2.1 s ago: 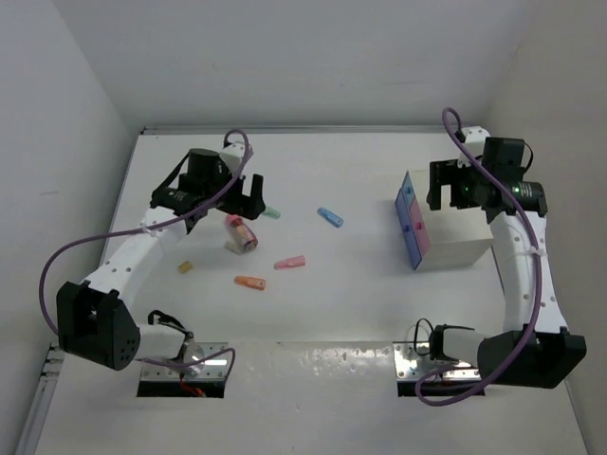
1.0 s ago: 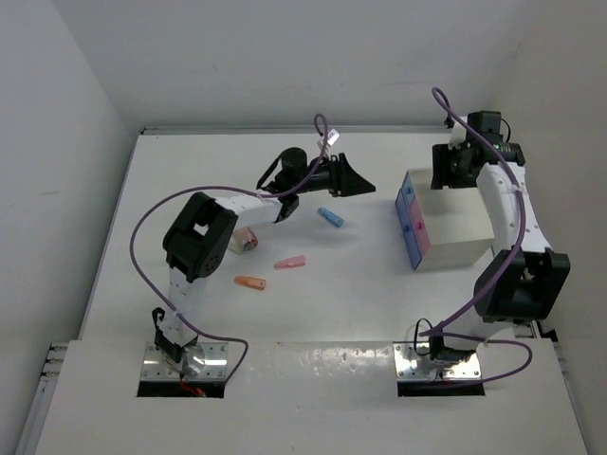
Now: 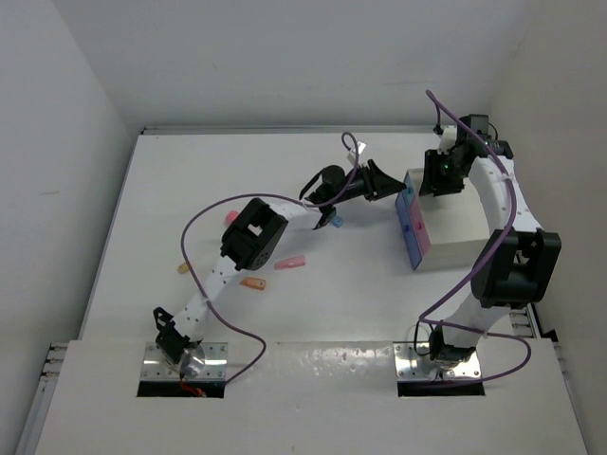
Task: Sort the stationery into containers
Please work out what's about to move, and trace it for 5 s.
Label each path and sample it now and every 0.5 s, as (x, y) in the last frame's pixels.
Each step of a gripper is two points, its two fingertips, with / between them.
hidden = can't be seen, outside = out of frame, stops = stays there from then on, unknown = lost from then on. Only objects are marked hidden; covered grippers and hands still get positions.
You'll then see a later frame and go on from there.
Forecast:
light blue drawer: (427, 189) (427, 189) (427, 189) (425, 189) (414, 189) (399, 191) (390, 192) stops
robot's left gripper: (402, 188)/(406, 186) (406, 188)/(410, 186) (407, 190)/(411, 189) (408, 188)/(411, 188) (393, 191)/(395, 190) (371, 194)/(373, 193) (363, 198)/(369, 196) (342, 195)/(358, 193) (256, 166)/(268, 185) (214, 237)/(216, 255) (227, 232)/(225, 254)
robot's right gripper: (422, 193)/(434, 193) (421, 193)/(431, 193) (420, 193)/(429, 193) (420, 192)/(429, 192) (425, 191)/(434, 191) (427, 189)/(435, 190) (429, 188)/(438, 190) (428, 188)/(441, 190) (429, 182)/(459, 181) (424, 207)/(455, 204) (424, 211)/(454, 209)

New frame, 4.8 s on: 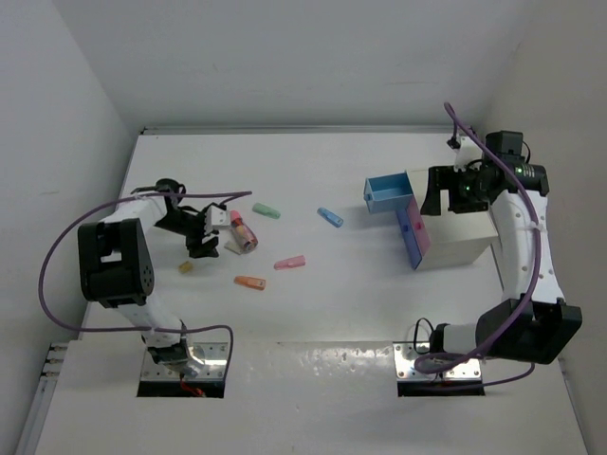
grey-white eraser: (233, 247) (233, 247) (233, 247) hidden (337, 169) (367, 167) (389, 173) (395, 186) (396, 194) stops
pink-capped pencil tube: (241, 231) (244, 231) (246, 231) (247, 229) (256, 221) (266, 211) stops
robot's left gripper: (220, 235)/(219, 256) (234, 233)/(232, 254) (238, 240)/(234, 254) (231, 249)/(230, 254) (294, 181)/(294, 188) (366, 166)/(369, 171) (388, 174)/(390, 178) (374, 163)/(383, 178) (225, 192)/(229, 209) (181, 258)/(187, 271) (179, 255)/(187, 268)
robot's right gripper: (423, 211)/(453, 208) (424, 212)/(454, 209) (425, 213)/(454, 210) (429, 214)/(456, 211) (436, 217)/(450, 217) stops

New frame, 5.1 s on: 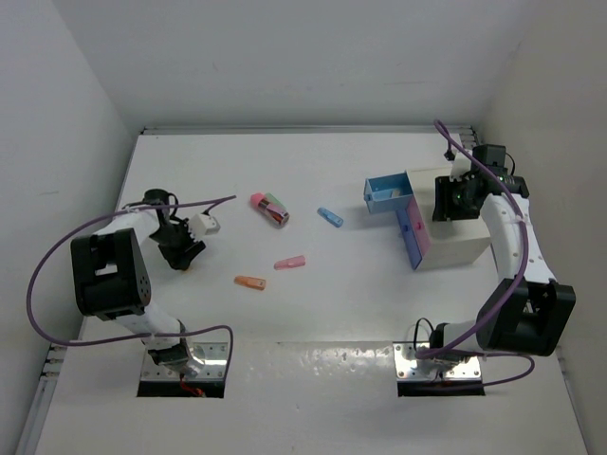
light blue drawer: (389, 192) (389, 192) (389, 192) (389, 192) (389, 192) (389, 192) (389, 192) (389, 192) (390, 192) (396, 191) (405, 190)
small yellow eraser: (185, 267) hidden (263, 175) (370, 172) hidden hidden hidden hidden hidden hidden hidden
robot's left gripper: (180, 256)/(187, 269) (185, 270)/(188, 275) (249, 183)/(251, 187) (374, 171)/(375, 175) (387, 171)/(392, 181) (375, 173)/(377, 177) (358, 185)/(358, 185) (356, 190)/(356, 190) (368, 191)/(368, 191) (377, 188)/(377, 188) (388, 191)/(388, 191)
robot's right gripper: (436, 217)/(451, 217) (436, 218)/(451, 217) (435, 217)/(451, 216) (435, 215)/(450, 215) (434, 214)/(450, 215) (432, 207)/(447, 208) (429, 198)/(444, 199) (427, 195)/(442, 196) (424, 193)/(439, 194) (421, 192)/(436, 192) (419, 190)/(434, 190)

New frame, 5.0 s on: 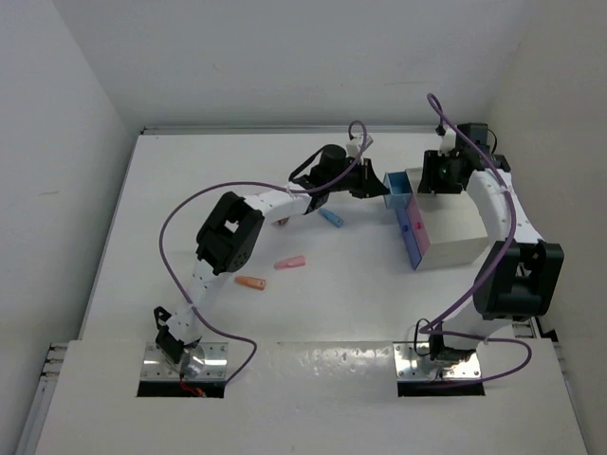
light blue drawer: (406, 190) (415, 189) (419, 189) (422, 189) stops
robot's left gripper: (388, 191)/(388, 191) (398, 196)/(399, 196) (403, 192)/(406, 193) (405, 192)/(409, 193) (406, 192)/(410, 192) (407, 191)/(412, 192) (369, 197)/(373, 197) (388, 220)/(394, 221) (406, 225)/(412, 227) (410, 226)/(417, 228) (418, 225)/(424, 226)
robot's right gripper: (419, 190)/(434, 190) (418, 189)/(432, 189) (415, 189)/(429, 188) (414, 188)/(427, 187) (413, 187)/(425, 187) (413, 187)/(425, 187) (415, 189)/(428, 189) (426, 205)/(439, 206) (432, 207)/(439, 207) stops

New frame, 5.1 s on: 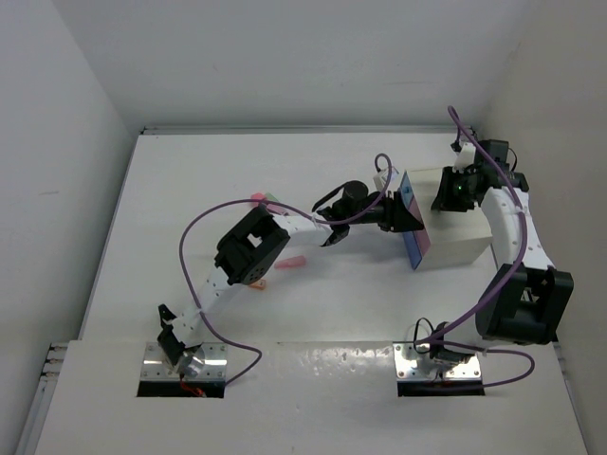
pink drawer: (438, 225) (434, 225) (424, 226) (408, 229) (401, 229) stops
robot's left gripper: (418, 225)/(424, 226) (418, 227)/(421, 227) (401, 229)/(404, 230) (384, 233)/(387, 234) (376, 232)/(378, 234) (367, 231)/(375, 236) (334, 215)/(350, 225) (272, 200)/(294, 213) (243, 203)/(264, 216) (237, 211)/(257, 226) (230, 215)/(248, 230)
robot's right gripper: (433, 207)/(438, 208) (434, 207)/(438, 208) (432, 206)/(437, 207) (433, 207)/(437, 207) (433, 207)/(437, 207) (433, 207)/(437, 207) (431, 207)/(437, 207) (426, 209)/(445, 211) (425, 211)/(449, 214) stops

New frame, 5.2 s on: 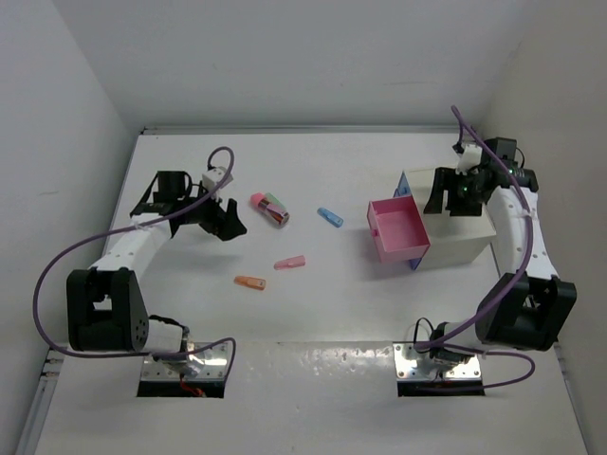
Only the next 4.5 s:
robot's left gripper: (228, 216)/(246, 230) (231, 215)/(248, 228) (244, 217)/(257, 228) (241, 216)/(248, 232) (211, 220)/(217, 239) (228, 243)/(230, 271) (250, 250)/(249, 277) (256, 260)/(254, 287) (258, 266)/(256, 292) (257, 271)/(255, 291)
robot's right gripper: (427, 210)/(450, 213) (430, 201)/(453, 201) (437, 185)/(460, 184) (428, 200)/(452, 199) (423, 204)/(447, 199) (420, 221)/(445, 214) (424, 216)/(451, 212) (419, 230)/(445, 228) (417, 240)/(443, 238) (417, 241)/(443, 238)

